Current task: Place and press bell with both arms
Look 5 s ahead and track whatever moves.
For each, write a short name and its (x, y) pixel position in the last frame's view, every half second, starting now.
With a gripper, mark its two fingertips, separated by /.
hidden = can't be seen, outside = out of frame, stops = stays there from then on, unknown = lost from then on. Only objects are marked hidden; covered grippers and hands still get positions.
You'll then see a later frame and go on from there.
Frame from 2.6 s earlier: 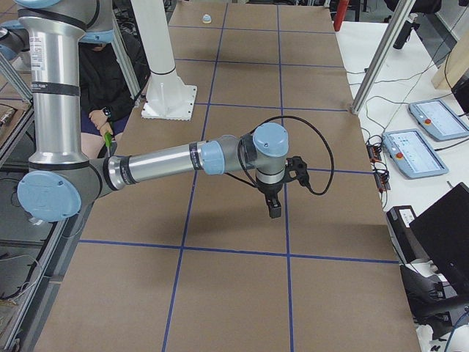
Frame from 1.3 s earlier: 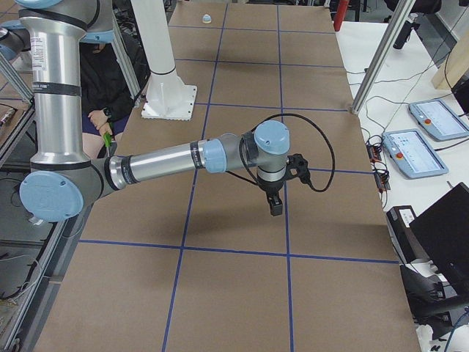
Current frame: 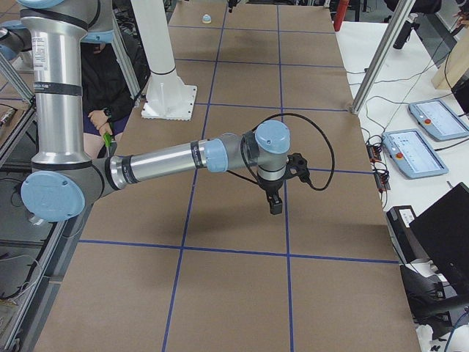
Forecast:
robot's left gripper: (226, 14)/(222, 20) (211, 15)/(207, 20) (207, 15)/(202, 20) (206, 19)/(201, 23) (205, 21)/(201, 26) (203, 21)/(200, 27) (202, 22)/(198, 27) (200, 23)/(196, 28) stops

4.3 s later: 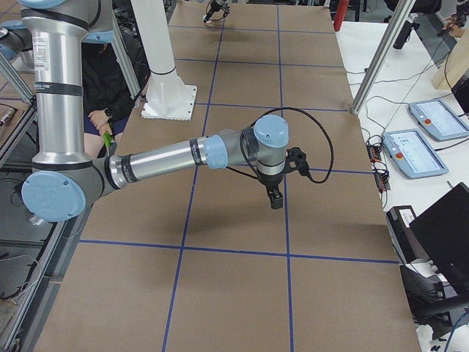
small blue and white bell: (207, 19) (207, 19) (208, 20) (213, 22) (221, 26) (234, 36) (246, 49) (256, 70) (267, 90) (266, 99) (265, 103)
robot's left gripper: (200, 23)/(196, 29) (199, 25)/(196, 29) (200, 26)/(197, 29) (203, 26)/(200, 29) (212, 32)/(210, 36) (224, 40)/(223, 44) (241, 52)/(241, 56) (256, 74)/(256, 80) (260, 93)/(261, 101) (260, 102)/(261, 109) (258, 105)/(258, 113)

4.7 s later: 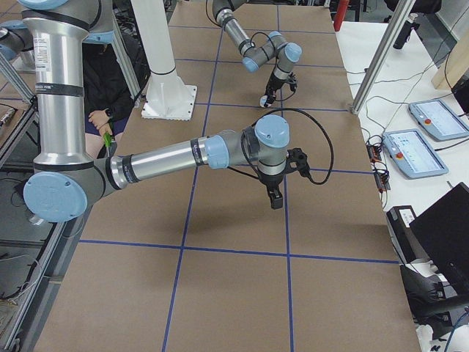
robot's left gripper: (258, 104)/(259, 111) (258, 104)/(259, 113) (262, 101)/(263, 111) (272, 78)/(274, 88) (273, 51)/(272, 58) (271, 29)/(267, 35) (265, 12)/(260, 18) outside/(247, 4) outside/(236, 1) stops
robot's right gripper: (266, 183)/(274, 206) (266, 183)/(274, 205) (268, 181)/(277, 204) (275, 170)/(283, 192) (280, 145)/(287, 165) (282, 107)/(287, 125) (273, 87)/(277, 101) (271, 77)/(274, 89) (273, 82)/(275, 92) (273, 96)/(273, 97) (270, 101)/(270, 101)

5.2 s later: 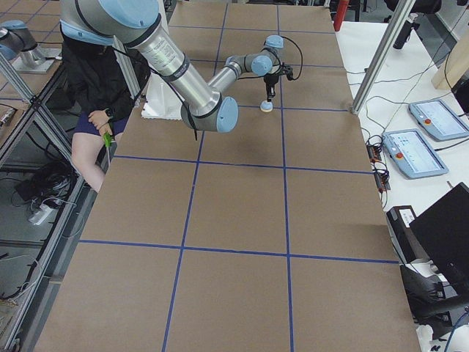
robot's right gripper: (269, 102)/(269, 102) (267, 103)/(267, 103) (269, 100)/(269, 100) (274, 95)/(276, 102) (286, 102)/(290, 115) (305, 130)/(312, 146) (302, 177)/(311, 199) (274, 213)/(281, 238) (261, 216)/(266, 242) (266, 210)/(271, 235) (267, 209)/(271, 234)

